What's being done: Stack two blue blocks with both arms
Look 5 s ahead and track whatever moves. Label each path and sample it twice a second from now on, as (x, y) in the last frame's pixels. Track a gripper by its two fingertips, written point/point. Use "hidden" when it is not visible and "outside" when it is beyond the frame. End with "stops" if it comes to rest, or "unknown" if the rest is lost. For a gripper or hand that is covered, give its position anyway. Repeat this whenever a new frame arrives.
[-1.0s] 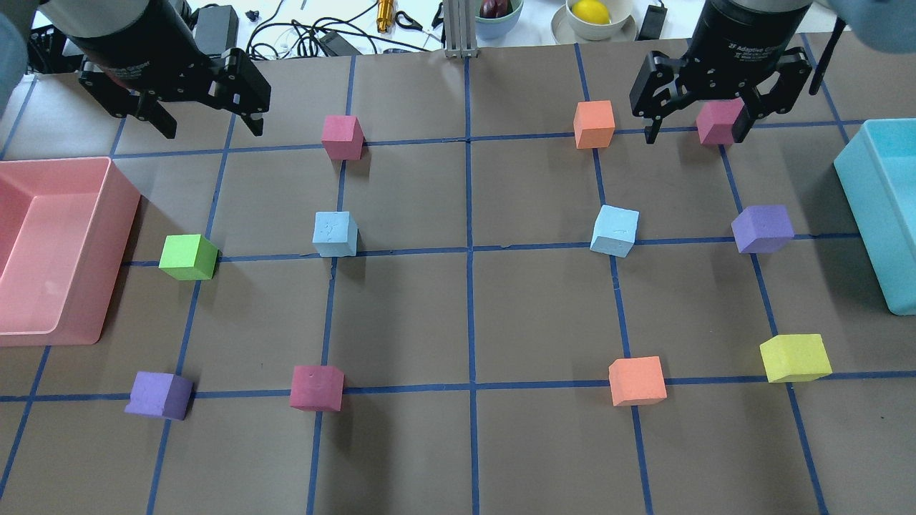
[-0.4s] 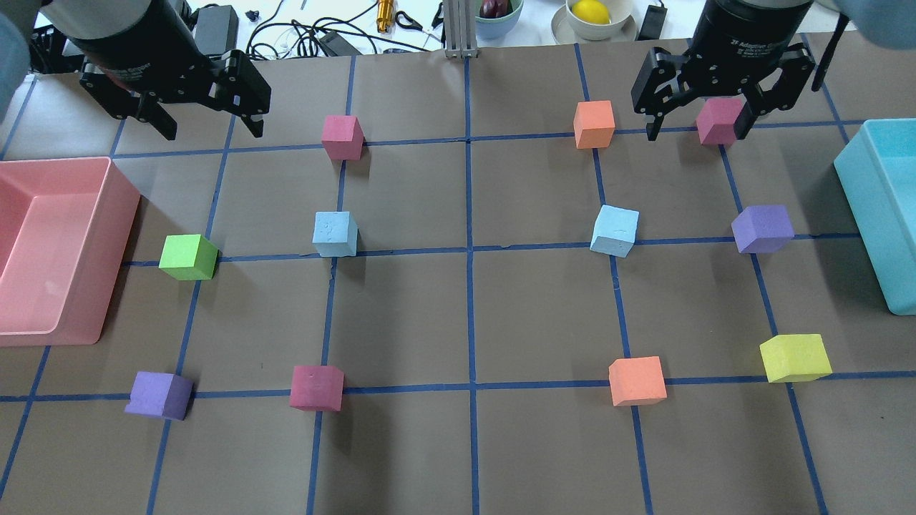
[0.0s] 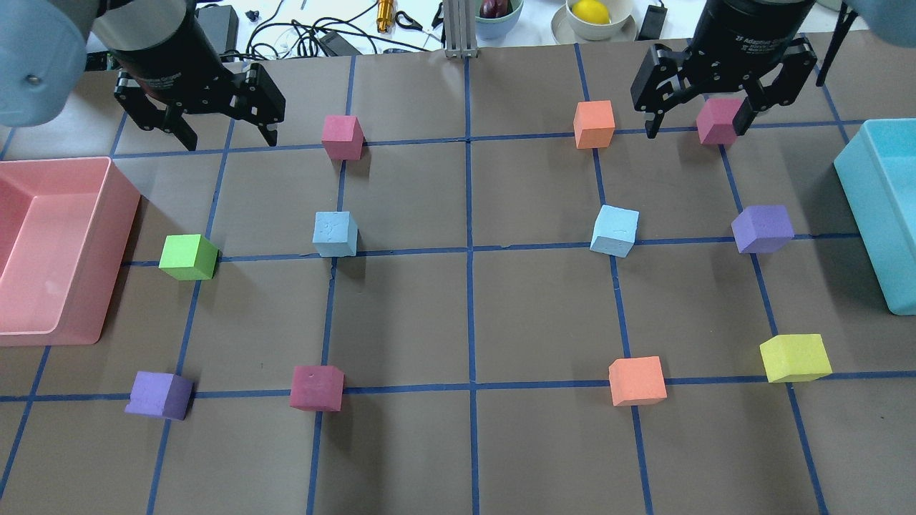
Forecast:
light blue block: (335, 233) (335, 233) (335, 233) (335, 233) (335, 233) (334, 232) (332, 229) (319, 226) (307, 220) (307, 205) (312, 185)
light blue block: (614, 230) (614, 230) (614, 230) (614, 230) (614, 230) (610, 217) (599, 173) (541, 158) (491, 162) (472, 175) (469, 177)
robot's left gripper: (199, 145)/(273, 141) (239, 162)/(303, 156) (276, 195)/(331, 190) (300, 212)/(352, 210) (309, 221)/(358, 221) (315, 233)/(359, 233) (320, 228)/(349, 228) (308, 224)/(337, 224) (292, 222)/(322, 223) (296, 203)/(326, 203) (301, 185)/(331, 184)
robot's right gripper: (652, 132)/(733, 129) (649, 137)/(725, 130) (623, 140)/(686, 142) (603, 184)/(658, 194) (594, 220)/(644, 231) (599, 221)/(630, 229) (589, 171)/(621, 178) (522, 152)/(553, 153) (469, 165)/(498, 162) (459, 178)/(487, 176) (451, 179)/(496, 175)

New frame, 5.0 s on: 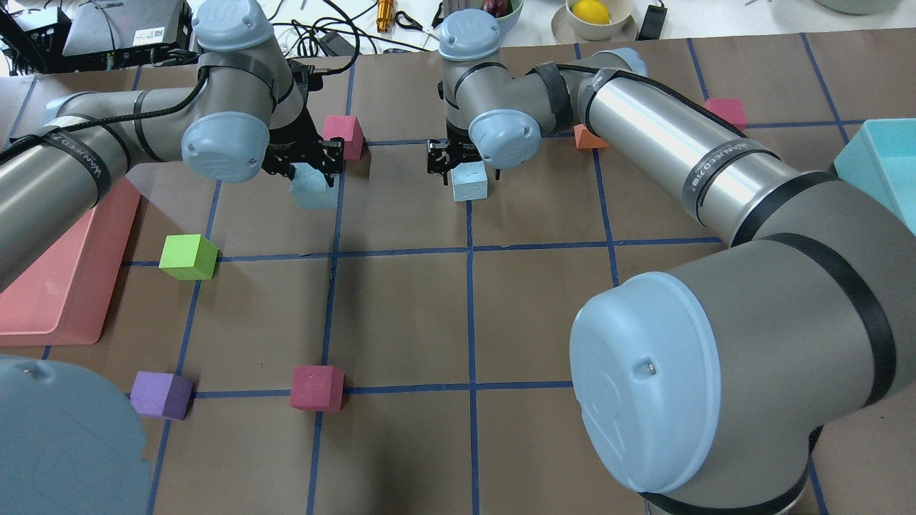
light blue block: (312, 186) (325, 166) (384, 150) (439, 144) (460, 153) (467, 156) stops
robot's left gripper: (301, 185)/(331, 184) (307, 167)/(337, 165) (358, 150)/(388, 146) (423, 145)/(451, 138) (445, 156)/(470, 148) (451, 159)/(476, 152) (452, 164)/(478, 157) (447, 160)/(496, 145) (390, 130)/(444, 116) (238, 95)/(302, 91) (172, 102)/(248, 99)
robot's right gripper: (451, 179)/(496, 175) (471, 146)/(521, 143) (566, 86)/(627, 86) (618, 119)/(689, 123) (625, 145)/(696, 150) (633, 142)/(707, 147) (636, 141)/(711, 145) (638, 153)/(714, 157) stops

